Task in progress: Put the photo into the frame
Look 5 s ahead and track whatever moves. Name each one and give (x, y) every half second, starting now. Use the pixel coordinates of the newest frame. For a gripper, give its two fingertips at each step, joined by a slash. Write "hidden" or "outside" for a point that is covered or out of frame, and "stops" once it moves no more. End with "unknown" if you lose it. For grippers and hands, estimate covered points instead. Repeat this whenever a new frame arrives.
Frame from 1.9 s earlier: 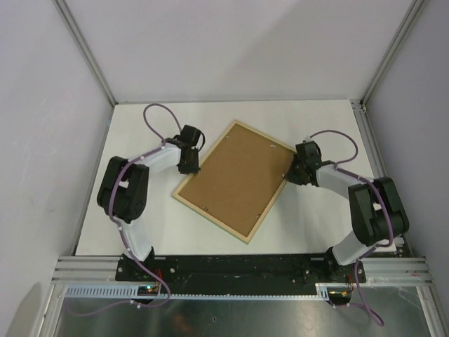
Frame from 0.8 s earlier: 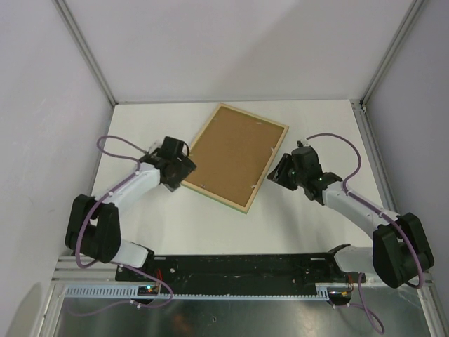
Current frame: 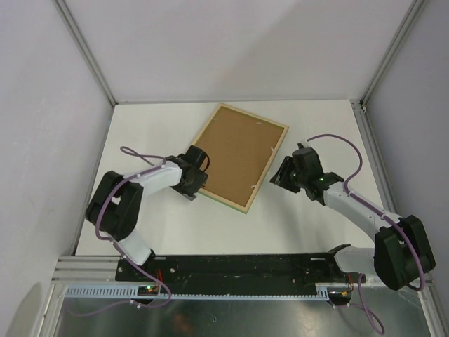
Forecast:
green picture frame with photo: (232, 156) (234, 154) (240, 164) (240, 174) (239, 181) stops
robot's left gripper: (195, 196)/(203, 183) (198, 188)/(201, 184) (191, 175)/(191, 175) (186, 174)/(186, 174) (182, 176)/(182, 176) stops
robot's right gripper: (272, 180)/(279, 184) (273, 180)/(281, 183) (277, 177)/(284, 180) (289, 175)/(299, 179) (293, 182)/(308, 187) (284, 189)/(298, 191) (290, 186)/(294, 186) (288, 185)/(298, 186) (285, 185)/(295, 186) (280, 182)/(293, 183) (283, 184)/(297, 184)

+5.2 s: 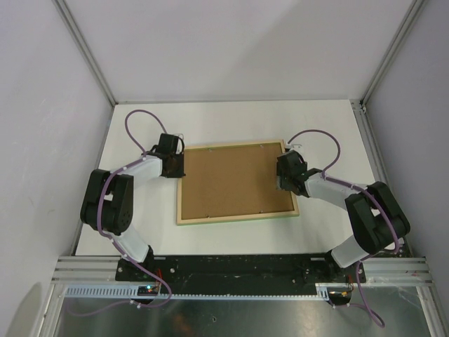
robot's left gripper: (180, 176)/(180, 176) (180, 176)/(180, 176) (180, 176)/(180, 176) (180, 176)/(180, 176) (180, 176)/(180, 176) (180, 176)/(180, 176) (178, 176)/(178, 176) (176, 176)/(177, 176) (169, 178)/(179, 178) (167, 169)/(182, 167) (199, 176)/(216, 178)

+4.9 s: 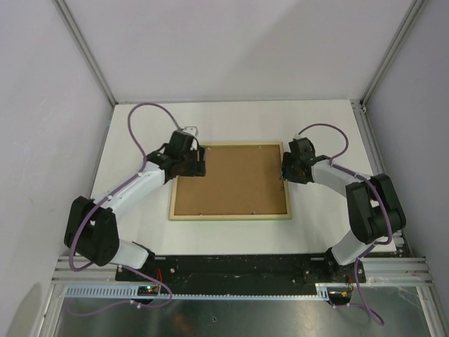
green picture frame with photo: (231, 180) (231, 180) (231, 179) (232, 178) (233, 178) (233, 178) (233, 174) (231, 156) (228, 126) (222, 126) (217, 124)
robot's left gripper: (188, 170)/(204, 170) (219, 190)/(236, 198) (237, 199)/(253, 216) (256, 211)/(266, 233) (251, 206)/(259, 224) (254, 201)/(258, 213) (254, 200)/(255, 202) (251, 180)/(252, 182) (250, 137)/(253, 139) (250, 114)/(254, 117) (233, 78)/(238, 80)
robot's right gripper: (282, 178)/(294, 180) (283, 178)/(289, 179) (287, 180)/(288, 180) (289, 177)/(289, 177) (290, 178)/(290, 178) (290, 178)/(290, 178) (290, 174)/(290, 174) (302, 138)/(322, 145) (334, 123)/(354, 136) (340, 128)/(357, 143) (325, 140)/(340, 153)

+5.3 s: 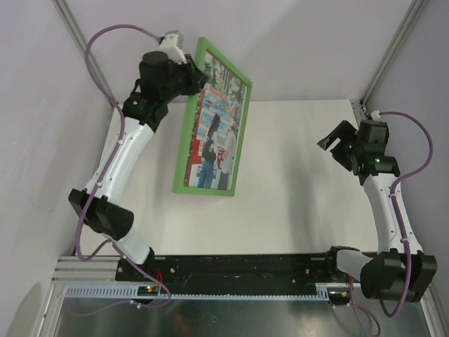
green picture frame with photo: (214, 123) (217, 162) (226, 174) (226, 178) (223, 180) (223, 181) (223, 181) (228, 180) (237, 177) (242, 177) (245, 177)
robot's left gripper: (205, 77)/(209, 76) (193, 122)/(195, 120) (197, 138)/(198, 136) (197, 147)/(201, 135) (184, 153)/(196, 142) (167, 149)/(175, 144) (170, 177)/(170, 177) (184, 180)/(184, 180) (194, 176)/(194, 176) (198, 175)/(198, 175) (190, 164)/(201, 161)
robot's right gripper: (320, 143)/(335, 156) (304, 151)/(319, 162) (286, 160)/(300, 170) (280, 166)/(294, 175) (275, 169)/(289, 177) (275, 172)/(289, 178) (277, 183)/(281, 185) (275, 187)/(278, 188) (284, 184)/(287, 185) (289, 184)/(292, 185) (291, 164)/(303, 170)

